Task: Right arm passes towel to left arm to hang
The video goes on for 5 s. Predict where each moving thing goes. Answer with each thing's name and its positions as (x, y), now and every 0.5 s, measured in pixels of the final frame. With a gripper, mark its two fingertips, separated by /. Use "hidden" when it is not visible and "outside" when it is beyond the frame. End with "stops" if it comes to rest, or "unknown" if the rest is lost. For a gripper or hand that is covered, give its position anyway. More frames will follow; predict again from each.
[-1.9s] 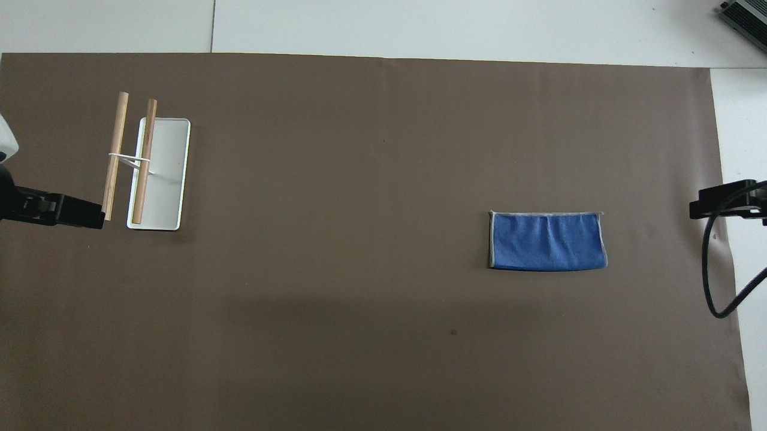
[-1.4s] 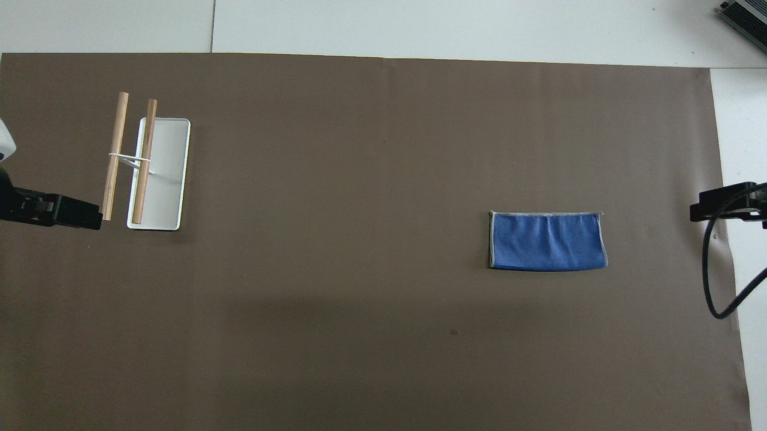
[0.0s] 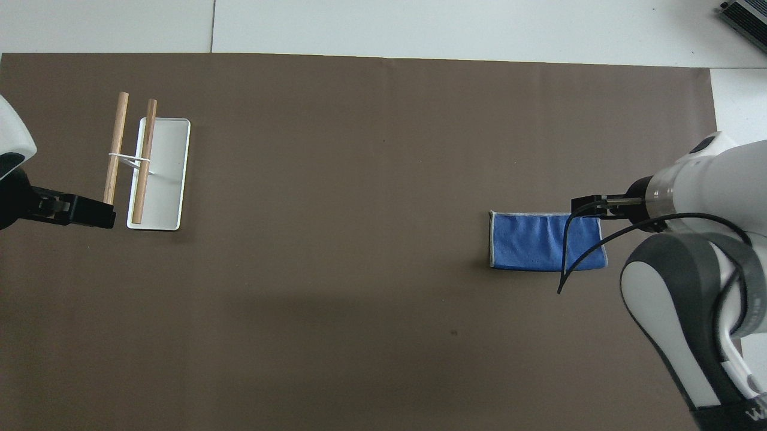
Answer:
blue towel: (548, 241) (548, 241) (548, 241) (548, 241) (548, 236) (539, 222) (519, 202) (448, 198) (398, 198) (368, 207) (367, 208)
robot's left gripper: (107, 219)/(38, 209) (120, 219)/(52, 208) (128, 205)/(60, 193) (133, 204)/(65, 192) (137, 206)/(70, 194) (137, 204)/(71, 193) (153, 194)/(89, 190) (232, 190)/(183, 214) (302, 199)/(274, 244) (339, 221)/(335, 277) (334, 217)/(340, 249)
robot's right gripper: (630, 211)/(578, 210) (584, 231)/(541, 231) (577, 235)/(536, 236) (567, 238)/(540, 239) (555, 237)/(552, 237) (566, 214)/(562, 214) (535, 196)/(532, 195) (463, 189)/(461, 187) (421, 189)/(419, 186) (381, 200)/(379, 198) (385, 201)/(383, 199)

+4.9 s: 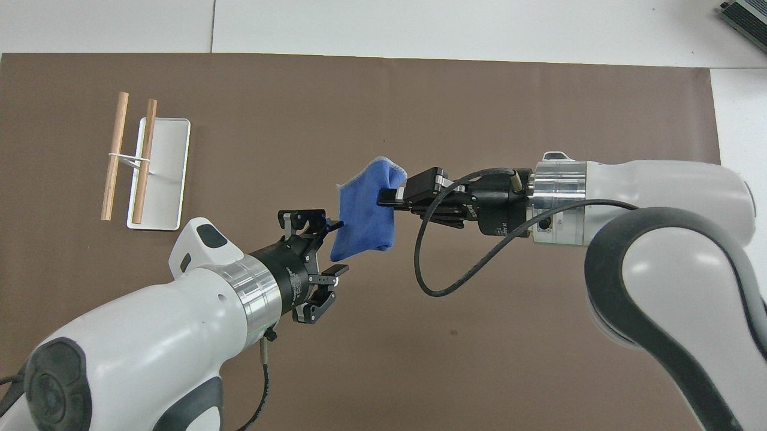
blue towel: (367, 208) (367, 205) (359, 193) (297, 172) (233, 148) (160, 137) (120, 147) (120, 153) (137, 153) stops
robot's left gripper: (336, 221)/(342, 263) (324, 204)/(324, 205) (307, 183)/(308, 185) (258, 150)/(258, 152) (206, 117)/(206, 118) (104, 110)/(105, 111) (41, 127)/(42, 128) (37, 150)/(42, 159) (23, 128)/(31, 173) (107, 110)/(77, 139) (173, 97)/(128, 111)
robot's right gripper: (384, 201)/(382, 199) (385, 203)/(384, 201) (389, 202)/(386, 198) (476, 201)/(444, 192) (563, 202)/(509, 197) (674, 203)/(610, 190) (746, 211)/(674, 195) outside/(703, 198) (755, 214)/(687, 204) (755, 220)/(687, 210) (753, 221)/(684, 211)

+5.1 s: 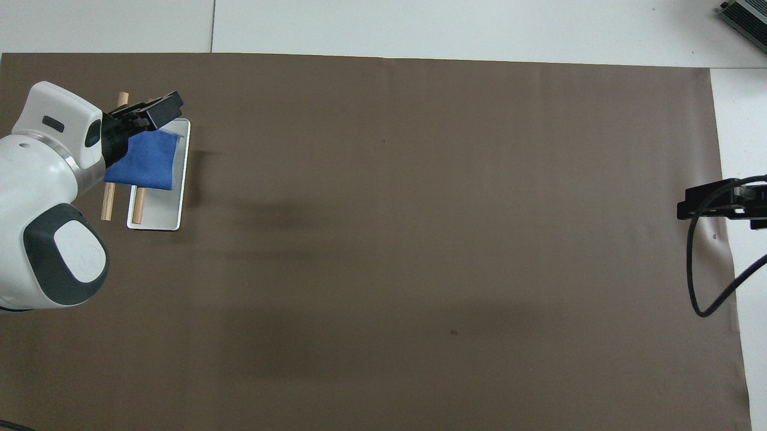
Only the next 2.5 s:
robot's left gripper: (175, 96)/(129, 108) (152, 110)/(89, 108) (111, 154)/(38, 148) (110, 198)/(38, 193) (103, 201)/(31, 197) (92, 201)/(21, 197)

